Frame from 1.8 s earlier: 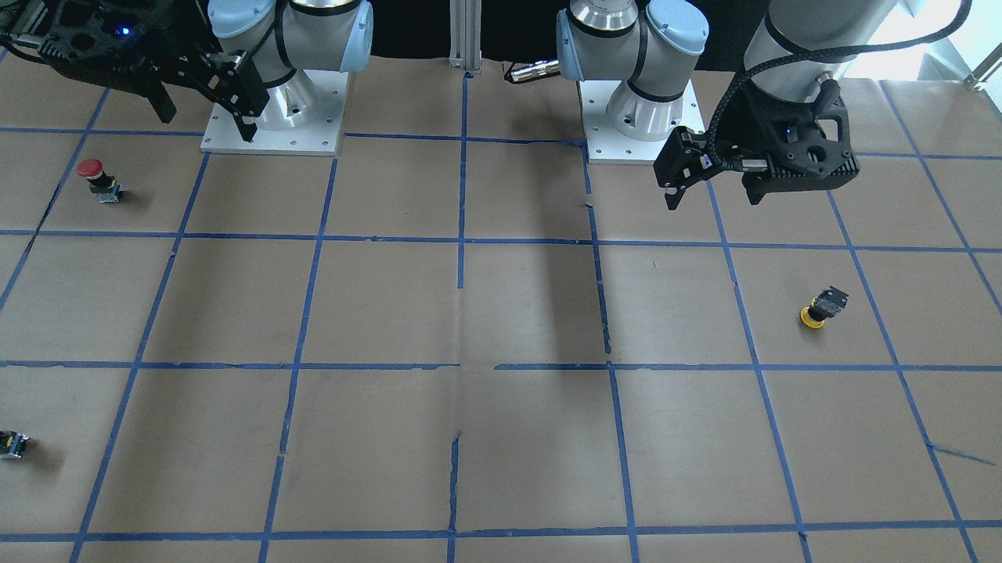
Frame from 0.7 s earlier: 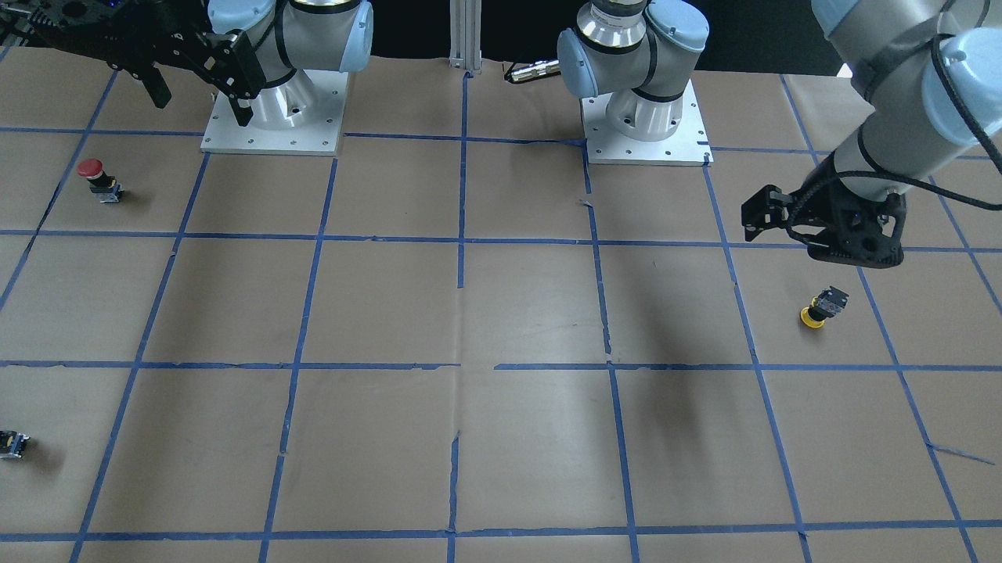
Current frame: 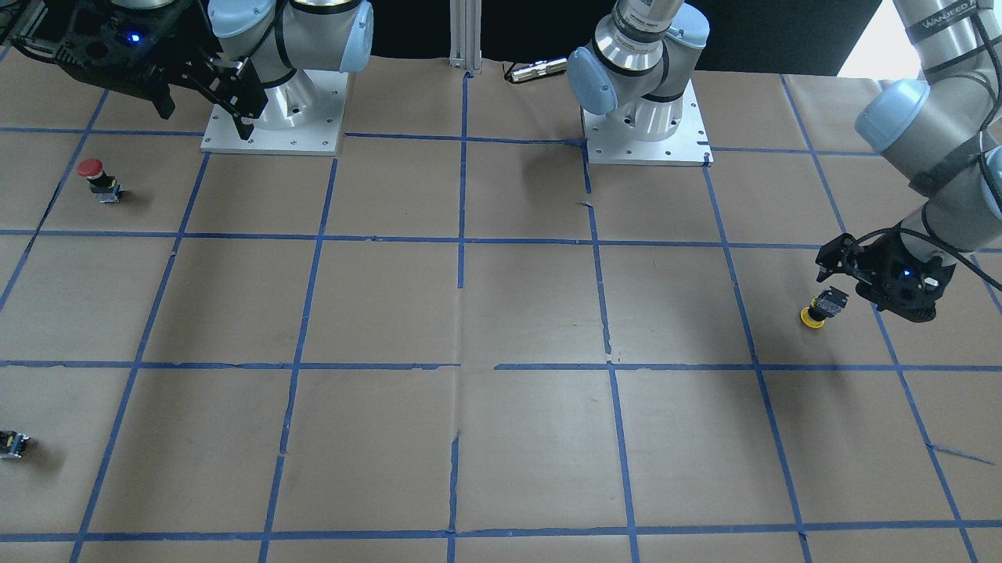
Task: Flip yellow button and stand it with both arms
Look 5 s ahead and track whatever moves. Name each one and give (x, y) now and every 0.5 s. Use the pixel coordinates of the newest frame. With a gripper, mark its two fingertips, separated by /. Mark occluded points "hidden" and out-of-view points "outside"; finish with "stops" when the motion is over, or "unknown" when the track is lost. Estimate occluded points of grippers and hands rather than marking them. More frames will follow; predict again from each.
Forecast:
yellow push button: (824, 308) (824, 308) (824, 308) (824, 308) (824, 308) (824, 308) (792, 297) (749, 282) (707, 267) (596, 228) (475, 185)
robot's left gripper: (875, 304)/(820, 278) (861, 314)/(813, 281) (859, 318)/(814, 288) (849, 318)/(808, 293) (846, 316)/(806, 292) (843, 315)/(808, 294) (839, 314)/(818, 302) (832, 312)/(812, 299) (743, 275)/(728, 261) (607, 236)/(598, 220) (492, 193)/(489, 171)
robot's right gripper: (244, 134)/(172, 114) (258, 135)/(188, 117) (263, 145)/(194, 129) (263, 146)/(195, 130) (264, 149)/(195, 132) (261, 148)/(192, 131) (278, 167)/(210, 155) (268, 166)/(198, 152) (267, 172)/(197, 158) (297, 185)/(233, 173) (340, 180)/(294, 163)

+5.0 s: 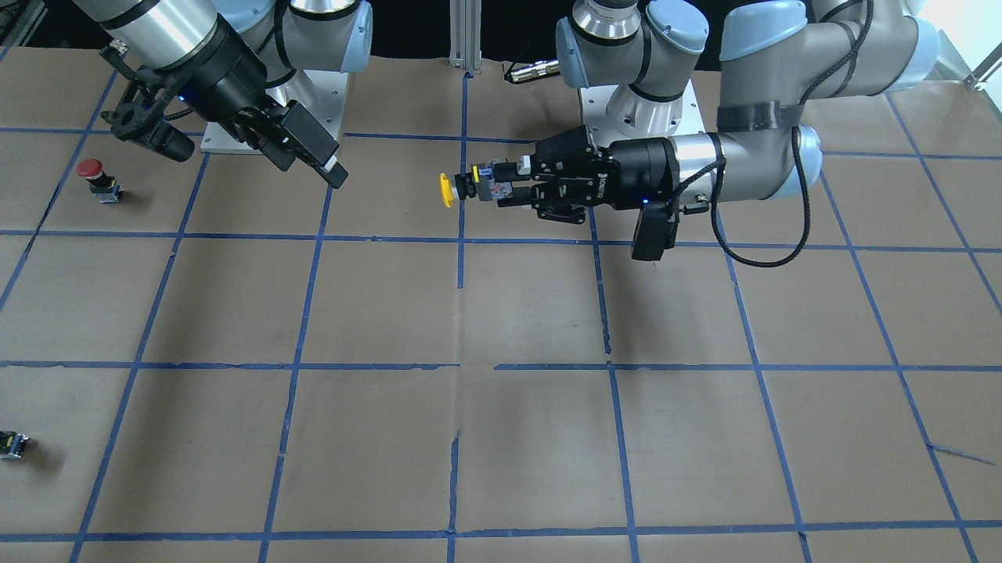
yellow push button: (476, 186) (454, 163) (432, 141) (424, 133) (424, 133) (424, 133) (424, 133) (424, 133) (400, 145) (317, 181) (231, 216)
robot's left gripper: (496, 195)/(493, 174) (444, 150)/(444, 124) (441, 147)/(442, 121) (441, 148)/(442, 121) (441, 148)/(442, 122) (441, 146)/(442, 120) (441, 147)/(442, 120) (441, 149)/(442, 120) (454, 164)/(457, 107) (494, 183)/(497, 132) (532, 209)/(525, 167)
robot's right gripper: (339, 180)/(292, 164) (367, 168)/(338, 141) (384, 142)/(360, 115) (391, 145)/(369, 121) (395, 157)/(375, 129) (406, 150)/(389, 121) (412, 148)/(399, 128) (412, 146)/(404, 133) (392, 157)/(385, 143) (298, 201)/(290, 188) (224, 226)/(206, 220)

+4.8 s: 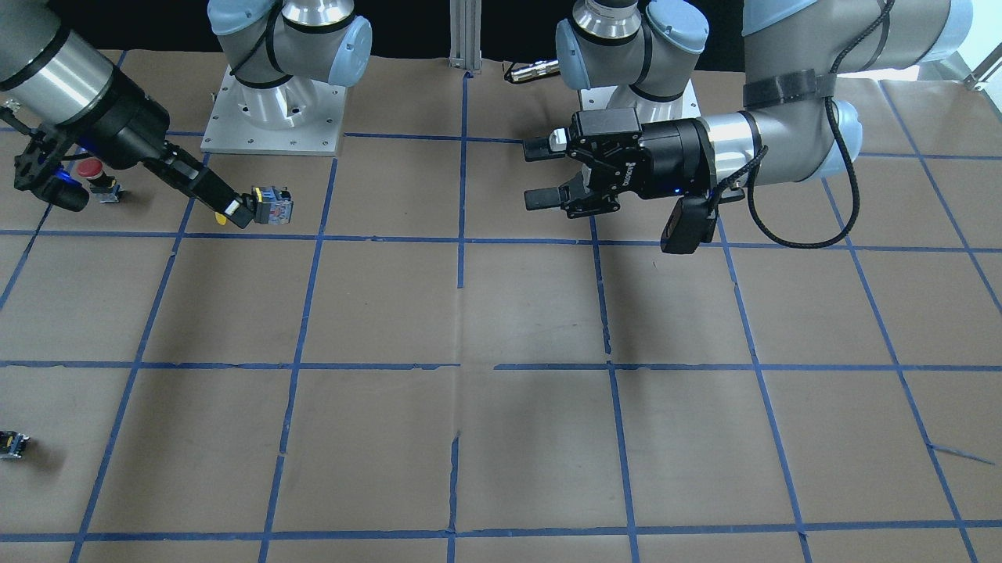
yellow push button: (255, 208) (183, 233) (111, 257) (76, 276) (62, 290) (54, 300) (60, 301) stops
robot's left gripper: (521, 198)/(520, 151) (560, 234)/(538, 203) (655, 272)/(605, 259) (733, 254)/(662, 251) (746, 219)/(670, 220) (743, 225)/(667, 226) stops
robot's right gripper: (248, 219)/(233, 210) (160, 237)/(138, 238) (105, 265)/(77, 275) (78, 281)/(51, 298) (71, 292)/(48, 312) (67, 294)/(46, 313) (75, 294)/(54, 315) (79, 278)/(31, 321) (60, 268)/outside (36, 252)/outside (79, 239)/outside

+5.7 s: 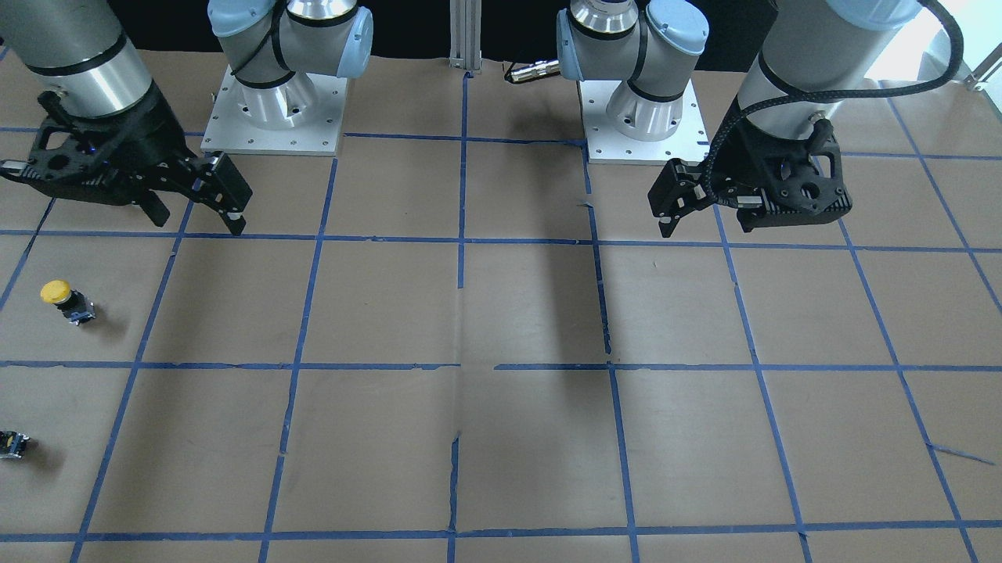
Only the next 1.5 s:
robot's right gripper: (234, 229)/(164, 220) (268, 191)/(195, 179) (261, 183)/(186, 169) (259, 184)/(184, 171)

